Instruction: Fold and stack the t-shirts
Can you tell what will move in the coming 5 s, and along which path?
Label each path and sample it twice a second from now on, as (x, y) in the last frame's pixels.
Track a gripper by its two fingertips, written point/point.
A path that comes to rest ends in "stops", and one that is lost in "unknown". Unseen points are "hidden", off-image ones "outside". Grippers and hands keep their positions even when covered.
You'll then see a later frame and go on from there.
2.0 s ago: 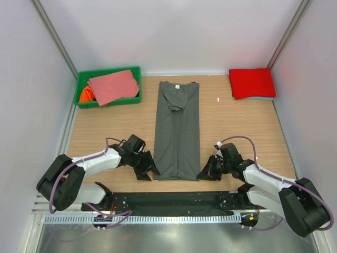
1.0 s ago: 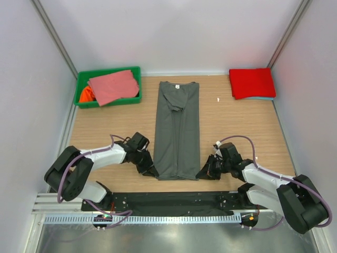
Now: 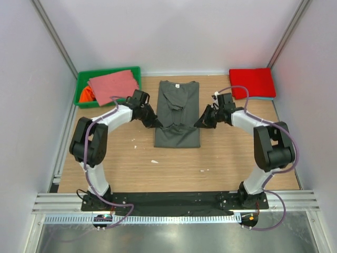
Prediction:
dark grey t-shirt: (178, 115) (177, 111) (177, 110) (177, 110) (178, 110) (178, 108) stops
robot's left gripper: (162, 125)/(162, 125) (162, 107)/(162, 107) (161, 109)/(164, 107) (162, 119)/(165, 118) (170, 123)/(173, 122) (174, 116)/(176, 115) (166, 118)/(170, 117) (167, 115)/(169, 114) (168, 121)/(170, 120) (170, 125)/(172, 125) (170, 121)/(172, 120)
robot's right gripper: (195, 126)/(195, 126) (194, 112)/(194, 112) (196, 111)/(200, 114) (188, 117)/(193, 118) (185, 121)/(191, 122) (185, 114)/(191, 114) (185, 107)/(192, 107) (183, 108)/(189, 109) (184, 112)/(189, 112) (184, 111)/(188, 111) (186, 90)/(190, 90)

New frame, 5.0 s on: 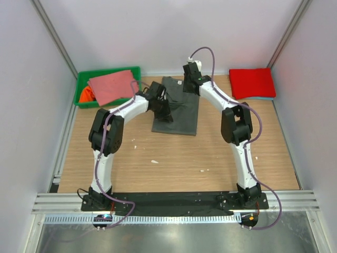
robot's left gripper: (170, 121)/(173, 120) (171, 111)/(173, 111) (171, 112)/(173, 111) (172, 105)/(173, 105) (167, 100)/(169, 100) (168, 99)/(170, 98) (158, 91)/(164, 90) (150, 128)/(154, 126) (151, 130)/(155, 126) (151, 126)/(154, 120) (151, 125)/(154, 118)
robot's right gripper: (186, 90)/(190, 90) (188, 104)/(192, 104) (187, 105)/(191, 106) (187, 105)/(191, 105) (190, 104)/(193, 105) (192, 103)/(196, 104) (192, 97)/(207, 99) (191, 115)/(199, 122) (192, 129)/(198, 136) (192, 126)/(195, 131) (193, 128)/(194, 131)

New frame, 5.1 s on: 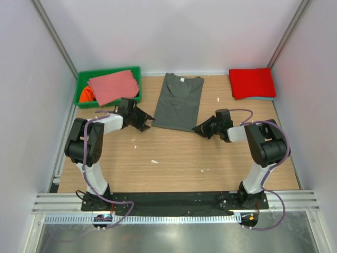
dark grey t-shirt: (179, 103) (179, 103) (176, 115) (174, 128) (175, 145) (175, 152) (173, 147) (173, 141) (173, 134) (171, 126) (170, 122)
robot's left gripper: (150, 126)/(153, 119) (150, 127)/(153, 121) (153, 123)/(153, 123) (154, 150)/(154, 150) (153, 175)/(153, 175) (155, 177)/(155, 177) (152, 153)/(152, 153) (151, 135)/(151, 135) (150, 120)/(150, 120) (149, 107)/(149, 107) (148, 98)/(151, 96)
robot's right gripper: (193, 129)/(194, 130) (193, 130)/(193, 130) (193, 130)/(193, 130) (198, 145)/(198, 145) (204, 175)/(204, 175) (206, 180)/(206, 180) (199, 161)/(199, 161) (198, 140)/(198, 140) (194, 122)/(194, 122) (191, 109)/(191, 109) (193, 98)/(197, 102)

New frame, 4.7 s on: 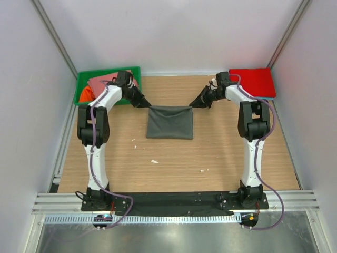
dark grey t-shirt: (170, 122) (170, 122) (171, 122) (173, 122) (174, 122) (174, 122) (174, 122) (170, 122) (184, 117) (215, 102) (232, 87)
robot's left gripper: (150, 106)/(151, 105) (145, 95)/(149, 92) (158, 112)/(160, 112) (153, 113)/(155, 112) (149, 106)/(152, 105) (145, 125)/(148, 123) (144, 123)/(147, 122) (143, 131)/(145, 130) (143, 132)/(145, 130) (142, 141)/(144, 140) (145, 144)/(147, 143)
robot's right gripper: (190, 106)/(191, 106) (195, 99)/(200, 103) (182, 106)/(183, 106) (190, 110)/(191, 112) (194, 103)/(203, 108) (193, 116)/(201, 120) (191, 117)/(197, 121) (185, 117)/(185, 117) (196, 108)/(196, 108) (224, 88)/(225, 88) (243, 70)/(243, 70)

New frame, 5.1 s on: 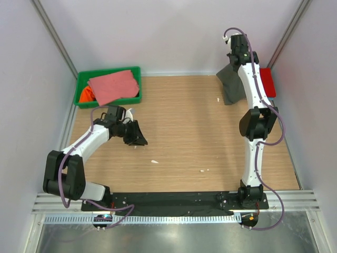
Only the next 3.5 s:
dark grey t-shirt: (234, 84) (237, 79) (240, 76) (244, 76) (250, 80) (254, 83) stops
robot's left gripper: (145, 144)/(147, 143) (145, 144)/(147, 143) (146, 145)/(148, 144) (146, 146)/(148, 145) (146, 148)/(148, 147) (146, 147)/(149, 146) (154, 147)/(157, 146) (155, 142)/(158, 142)
robot's right gripper: (243, 67)/(244, 67) (246, 62)/(246, 61) (249, 58)/(250, 57) (253, 58)/(254, 58) (256, 66)/(256, 66) (265, 70)/(266, 70) (267, 77)/(273, 76) (248, 59)/(264, 59)

